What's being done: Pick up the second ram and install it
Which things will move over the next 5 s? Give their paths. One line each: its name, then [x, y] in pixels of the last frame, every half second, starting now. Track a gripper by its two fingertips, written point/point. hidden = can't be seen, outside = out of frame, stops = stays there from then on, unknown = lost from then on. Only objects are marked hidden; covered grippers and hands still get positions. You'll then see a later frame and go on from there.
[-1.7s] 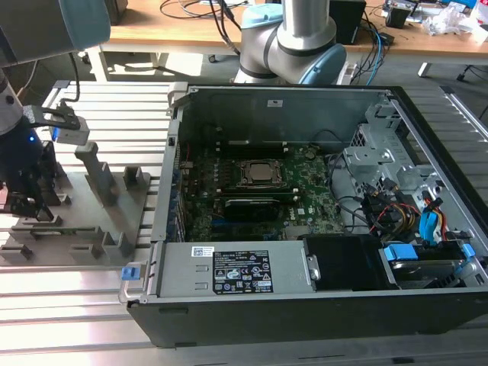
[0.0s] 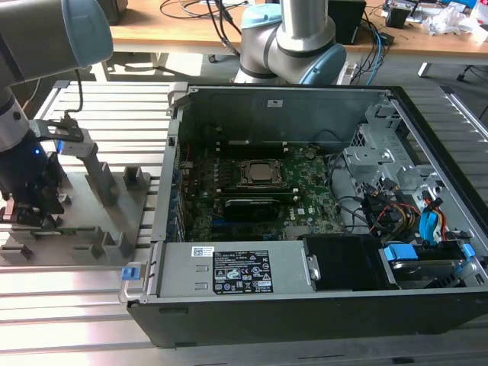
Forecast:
green RAM stick: [55, 233] [55, 233] [55, 233] [55, 233] [55, 233] [55, 233] [55, 233] [52, 228] [49, 224] [46, 220] [43, 216]
gripper: [62, 223]/[58, 237] [65, 228]/[60, 241] [67, 232]/[63, 245] [68, 233]/[63, 246] [66, 239]/[65, 241] [66, 239]/[65, 241] [66, 239]/[66, 241] [64, 236]/[63, 238] [61, 232]/[60, 234] [58, 229]/[58, 231] [57, 227]/[56, 229]

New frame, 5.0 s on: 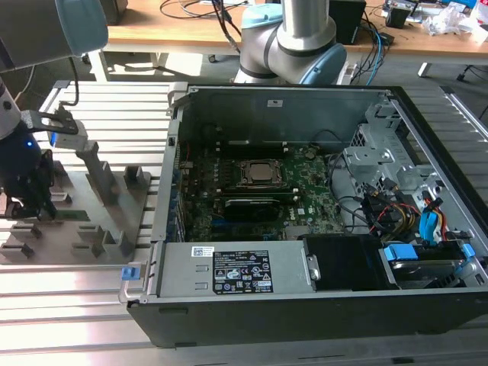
green RAM stick: [43, 216] [41, 213] [38, 208] [34, 202] [31, 198] [28, 194] [24, 187] [20, 180] [15, 173] [11, 164] [8, 155]
gripper: [57, 227]/[56, 229] [54, 223]/[53, 225] [51, 219]/[50, 221] [48, 215]/[47, 217] [44, 211]/[44, 213] [42, 207]/[41, 209] [39, 203]/[38, 205] [34, 197]/[33, 199] [29, 191]/[28, 193] [23, 183]/[22, 185] [17, 175]/[16, 177]

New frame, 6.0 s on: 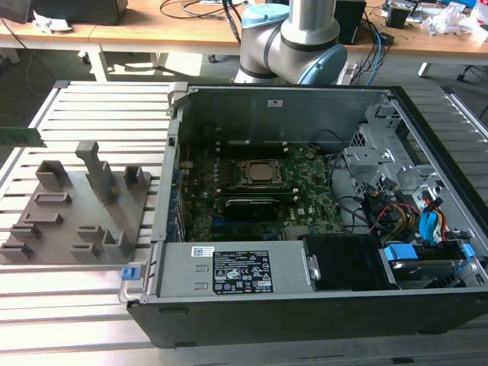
green RAM stick: [0, 137] [0, 126] [0, 114] [0, 102] [0, 90] [0, 75] [0, 63] [0, 52] [0, 50] [8, 51] [28, 53]
gripper: [5, 158]/[4, 161] outside outside outside outside outside outside outside outside outside [41, 81]/[40, 84]

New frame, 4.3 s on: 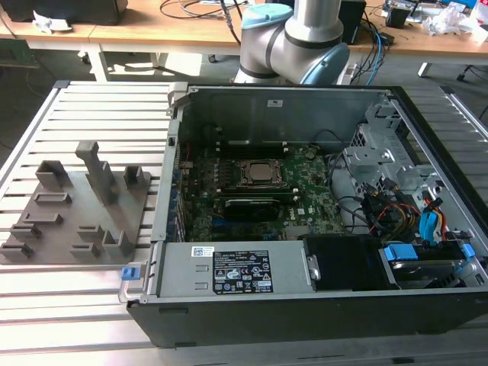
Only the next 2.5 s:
green RAM stick: [0, 50] [20, 52] [48, 55] [82, 58] [114, 62] [143, 68]
gripper: outside [26, 80]/[24, 83] [62, 83]/[61, 85] [95, 86]/[94, 88] [127, 88]/[126, 90] [153, 92]/[153, 94]

